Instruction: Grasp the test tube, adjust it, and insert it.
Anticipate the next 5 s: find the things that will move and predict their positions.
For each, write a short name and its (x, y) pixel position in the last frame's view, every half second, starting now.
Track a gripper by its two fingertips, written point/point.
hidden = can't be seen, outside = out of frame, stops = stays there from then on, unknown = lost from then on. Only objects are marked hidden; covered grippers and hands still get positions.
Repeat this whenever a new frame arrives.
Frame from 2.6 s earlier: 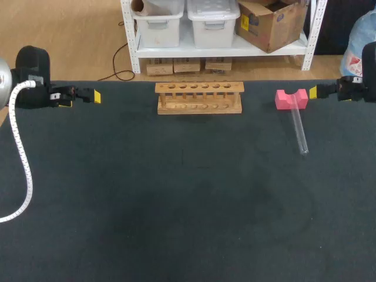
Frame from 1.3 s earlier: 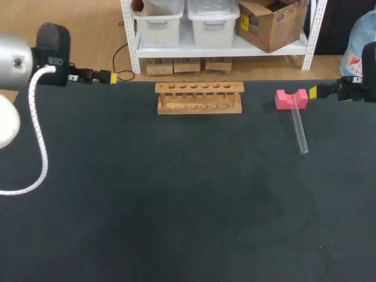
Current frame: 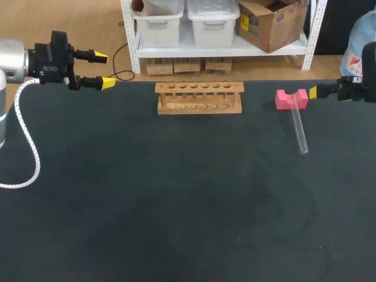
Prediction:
robot's right gripper: (312, 94)/(339, 96) (312, 94)/(339, 96) (312, 94)/(339, 96) (309, 96)/(336, 97) (288, 99)/(317, 95) (285, 102)/(316, 99) (283, 110)/(315, 107) (283, 115)/(316, 111) (280, 117)/(312, 116) (281, 120)/(313, 117) (283, 122)/(310, 118)

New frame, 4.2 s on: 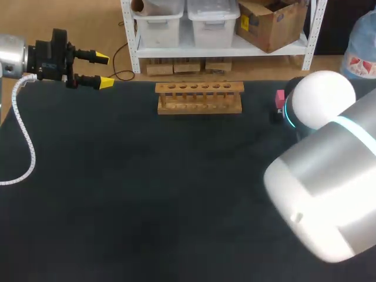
clear glass test tube: (298, 125) (298, 125) (298, 125) (298, 125) (301, 125) (303, 124) (297, 120) (271, 114) (244, 108) (223, 106) (209, 108)
robot's right gripper: (279, 118)/(312, 116) (281, 120)/(313, 117) (287, 123)/(307, 120) (291, 124)/(305, 121) (294, 123)/(303, 122) (297, 123)/(304, 122) (296, 120)/(303, 121) (279, 106)/(287, 108) (246, 102)/(254, 103) (216, 102)/(223, 102) (206, 106)/(214, 106)

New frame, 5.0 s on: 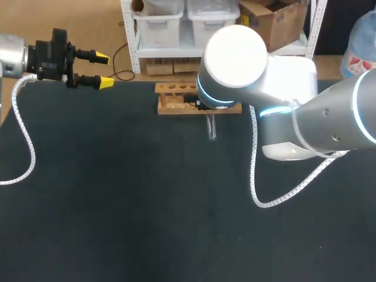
clear glass test tube: (209, 108) (208, 113) (207, 109) (208, 104) (210, 102) (210, 104) (211, 90) (213, 73) (216, 51) stops
robot's right gripper: (206, 106)/(214, 106) (204, 109)/(211, 109) (203, 108)/(211, 108) (205, 99)/(212, 98) (207, 98)/(215, 97) (207, 100)/(214, 99) (204, 93)/(212, 93) (210, 65)/(218, 65) (213, 47)/(221, 47) (214, 45)/(221, 45) (212, 42)/(220, 43)

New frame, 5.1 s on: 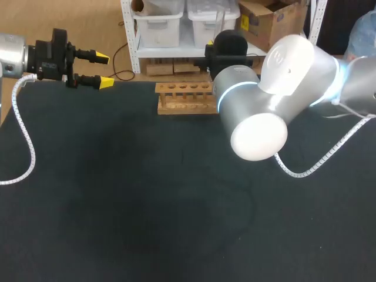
clear glass test tube: (215, 51) (219, 52) (220, 53) (220, 56) (218, 64) (217, 70) (217, 72) stops
robot's right gripper: (212, 42)/(220, 42) (216, 44)/(224, 44) (218, 46)/(226, 46) (217, 49)/(224, 49) (214, 58)/(221, 58) (215, 66)/(222, 66) (214, 69)/(221, 69) stops

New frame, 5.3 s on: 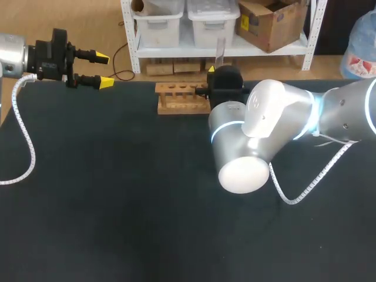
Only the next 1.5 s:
robot's right gripper: (215, 68)/(222, 68) (215, 71)/(222, 71) (212, 73)/(224, 72) (203, 78)/(235, 77)

